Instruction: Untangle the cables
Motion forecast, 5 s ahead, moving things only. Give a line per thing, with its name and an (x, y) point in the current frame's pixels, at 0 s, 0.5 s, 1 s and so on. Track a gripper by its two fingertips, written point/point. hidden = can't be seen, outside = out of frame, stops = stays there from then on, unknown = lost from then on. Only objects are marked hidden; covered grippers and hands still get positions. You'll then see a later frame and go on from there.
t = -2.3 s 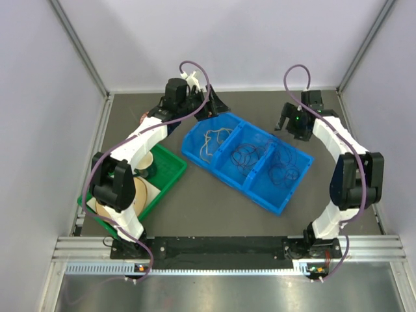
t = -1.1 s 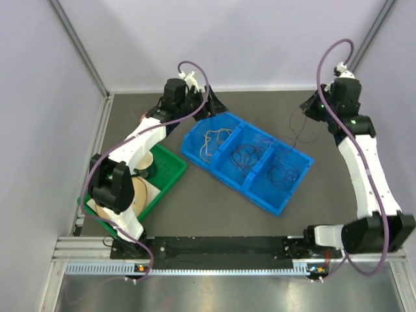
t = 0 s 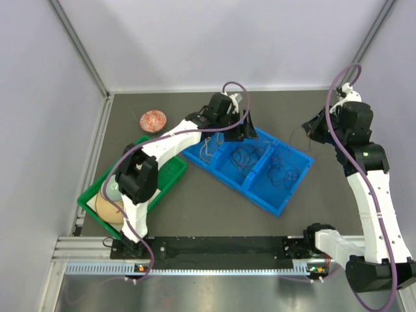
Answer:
thin dark purple cable: (285, 161) (285, 160) (285, 160) (288, 161) (289, 164) (289, 163) (285, 163) (284, 170) stops
robot's left gripper: (243, 139)/(257, 137) (249, 148)/(262, 145) (261, 148)/(261, 148) (284, 155)/(284, 155) (284, 169)/(291, 170) (269, 150)/(284, 152) (249, 131)/(264, 130) (247, 127)/(261, 125) stops
robot's right gripper: (304, 125)/(304, 125) (304, 124)/(304, 124) (304, 125)/(304, 125) (310, 123)/(310, 123) (312, 123)/(312, 123) (310, 124)/(310, 124) (297, 133)/(297, 133) (277, 152)/(295, 158) (299, 137)/(314, 150) (295, 142)/(301, 147) (294, 145)/(300, 147)

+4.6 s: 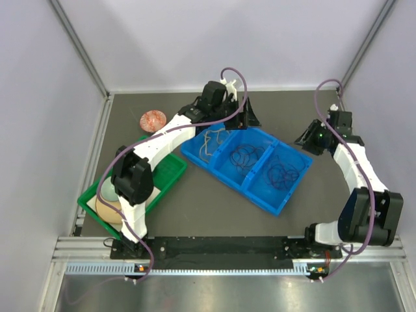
robot's right gripper: (296, 142)/(302, 147) (295, 148)/(302, 149) (299, 148)/(303, 149) (302, 150)/(307, 151) (301, 150)/(306, 151) (300, 151)/(301, 151) (306, 147)/(306, 147) (314, 131)/(314, 131) (302, 125)/(302, 125) (283, 161)/(286, 161) (292, 129)/(311, 136)

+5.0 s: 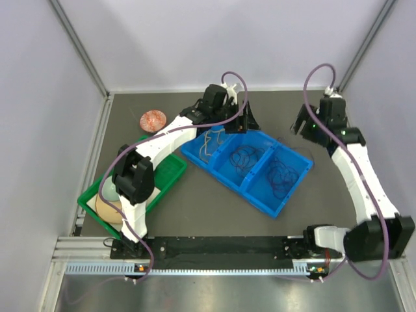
thin dark purple cable: (285, 172) (285, 172) (286, 170) (285, 164) (287, 161) (285, 164) (284, 167) (281, 175) (280, 177) stops
robot's left gripper: (247, 132)/(260, 129) (241, 132)/(255, 130) (241, 133)/(254, 130) (240, 133)/(254, 130) (240, 133)/(254, 130) (240, 133)/(254, 130) (240, 133)/(254, 130) (240, 133)/(254, 130) (240, 133)/(254, 130) (240, 133)/(254, 130) (226, 124)/(239, 121)
robot's right gripper: (292, 129)/(311, 136) (279, 136)/(292, 143) (287, 133)/(287, 133) (304, 115)/(304, 115) (314, 104)/(314, 104) (310, 108)/(310, 108) (302, 121)/(302, 121) (294, 146)/(294, 146) (285, 158)/(288, 159) (290, 150)/(305, 155) (315, 140)/(340, 151)

